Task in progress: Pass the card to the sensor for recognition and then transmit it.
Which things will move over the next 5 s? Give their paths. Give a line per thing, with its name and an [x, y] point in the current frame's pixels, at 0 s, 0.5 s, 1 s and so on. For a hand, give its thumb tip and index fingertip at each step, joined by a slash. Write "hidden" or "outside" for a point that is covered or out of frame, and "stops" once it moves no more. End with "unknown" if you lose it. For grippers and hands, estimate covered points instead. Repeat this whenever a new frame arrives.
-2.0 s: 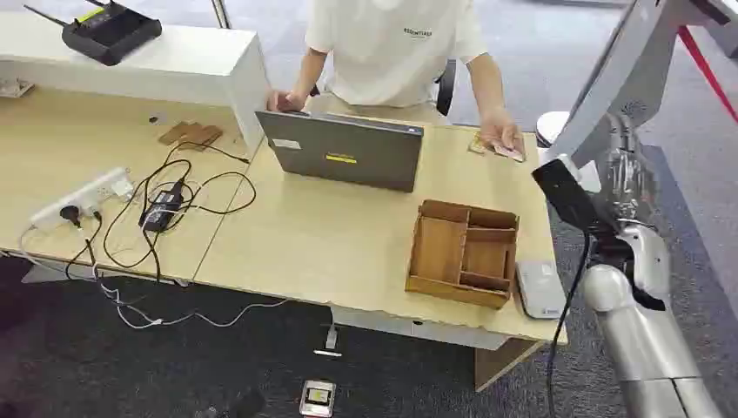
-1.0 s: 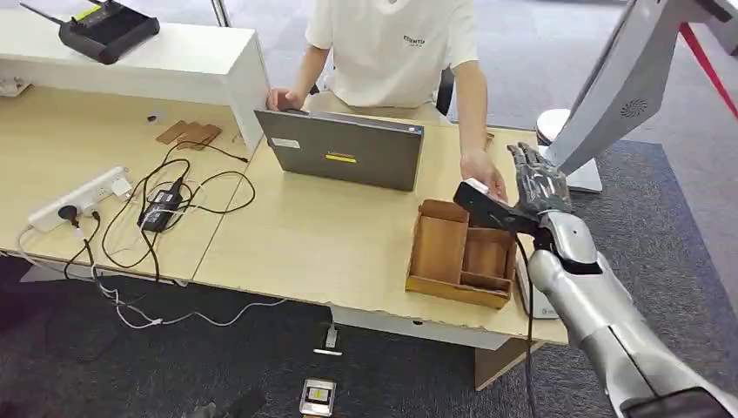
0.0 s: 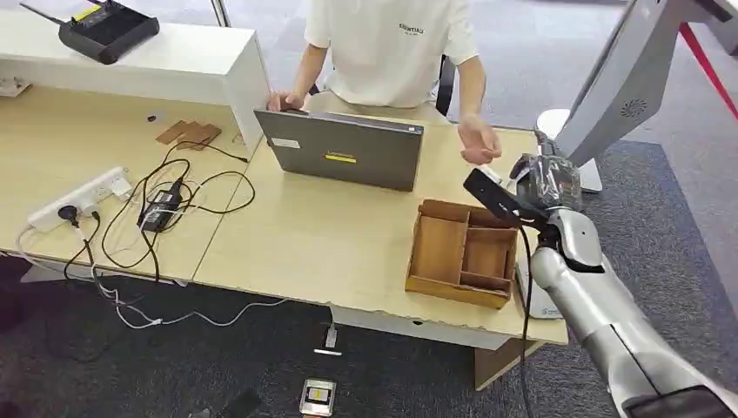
white ID card: [518, 177] [546, 206] [575, 234] [603, 263] [587, 276] [575, 288] [572, 293] [582, 267] [577, 217] [529, 189] [495, 167]
right robot hand: [512, 176]/[524, 169] [539, 205]/[551, 197] [566, 234]/[579, 226] [593, 263]/[607, 255] [576, 276]/[590, 268] [565, 286]/[578, 279] [562, 290]/[575, 284] [570, 264]/[586, 258] [564, 215]/[581, 208] [517, 191]/[530, 178] [499, 184]/[508, 157]
human hand on the right: [494, 148]/[488, 161] [470, 140]/[468, 151] [447, 132]/[449, 142] [424, 124]/[429, 133] [423, 124]/[429, 133] [423, 124]/[429, 133] [423, 124]/[428, 133] [424, 124]/[428, 133] [437, 131]/[445, 140] [468, 149]/[485, 157] [474, 150]/[491, 157]

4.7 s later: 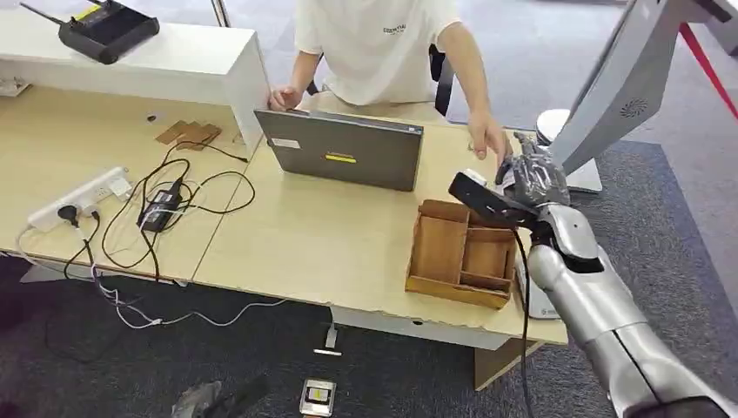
white ID card: [510, 178] [485, 160] [463, 146] [452, 146] [449, 140] stops
right robot hand: [498, 181]/[510, 166] [499, 186]/[506, 152] [504, 193]/[510, 142] [530, 202]/[541, 151] [517, 238]/[529, 187] [500, 258]/[513, 210] [484, 260]/[494, 211] [470, 264]/[475, 215] [460, 278]/[462, 230] [465, 289]/[469, 238] [482, 290]/[495, 237]
left robot hand: [220, 404]/[217, 383] [222, 404]/[217, 383] [220, 406]/[216, 386] [210, 414]/[204, 400] [204, 416]/[197, 404] [203, 415]/[196, 401] [204, 414]/[197, 400] [207, 412]/[200, 398] [207, 412]/[200, 396] [201, 414]/[194, 400] [197, 416]/[190, 405]
human hand on the right: [481, 156]/[502, 164] [470, 146]/[484, 152] [459, 138]/[468, 142] [447, 136]/[455, 141] [442, 130]/[451, 141] stops

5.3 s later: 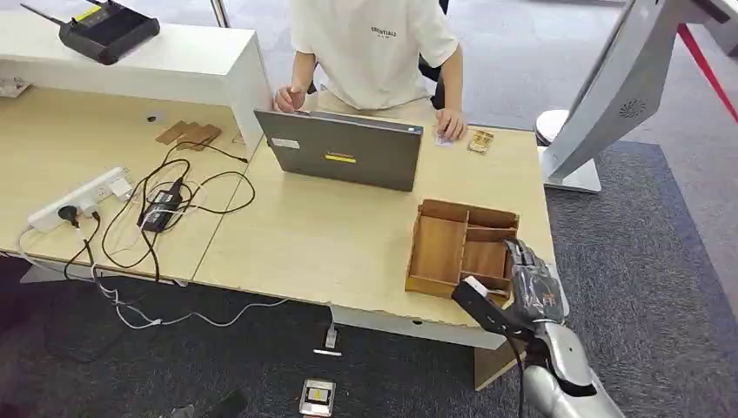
tan card: hidden hidden hidden hidden hidden hidden hidden hidden [527, 227] [525, 191] [491, 141]
right robot hand: [494, 292]/[507, 241] [497, 294]/[511, 246] [495, 291]/[507, 240] [490, 286]/[503, 244] [484, 280]/[500, 254] [477, 274]/[497, 264] [493, 256]/[510, 254] [509, 239]/[523, 243] [524, 219]/[537, 226] [526, 191]/[542, 186] [509, 157]/[529, 125]
left robot hand: [197, 416]/[190, 406] [199, 416]/[192, 405] [202, 415]/[195, 402] [203, 415]/[196, 401] [203, 415]/[196, 401] [203, 415]/[196, 401] [204, 413]/[197, 399] [206, 412]/[199, 397] [209, 410]/[202, 394] [215, 407]/[209, 389] [222, 402]/[217, 383]
human hand on the right: [438, 130]/[446, 139] [439, 130]/[446, 139] [439, 130]/[446, 139] [439, 130]/[446, 138] [439, 130]/[446, 138] [439, 129]/[446, 137] [439, 127]/[446, 136] [438, 124]/[445, 134] [452, 129]/[461, 143] [469, 131]/[481, 149] [463, 112]/[473, 125]

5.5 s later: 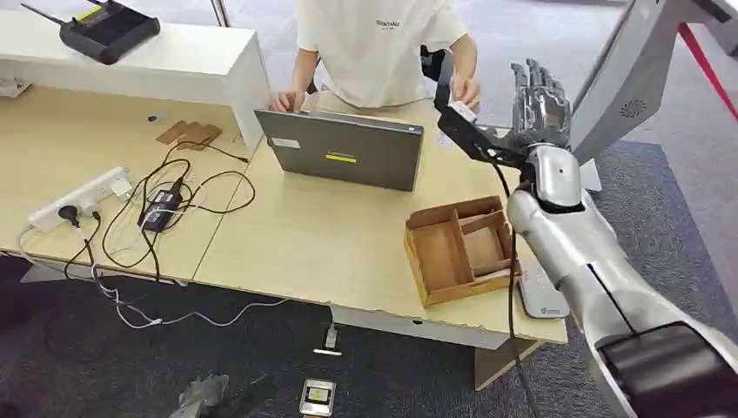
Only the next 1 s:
tan card: [458, 90] [444, 111] [447, 112]
right robot hand: [491, 122]/[515, 65] [549, 112]/[556, 43] [700, 199]/[733, 125]
left robot hand: [228, 397]/[225, 376] [219, 408]/[212, 391] outside
human hand on the right: [457, 94]/[465, 100] [442, 111]/[447, 118] [443, 112]/[451, 118]

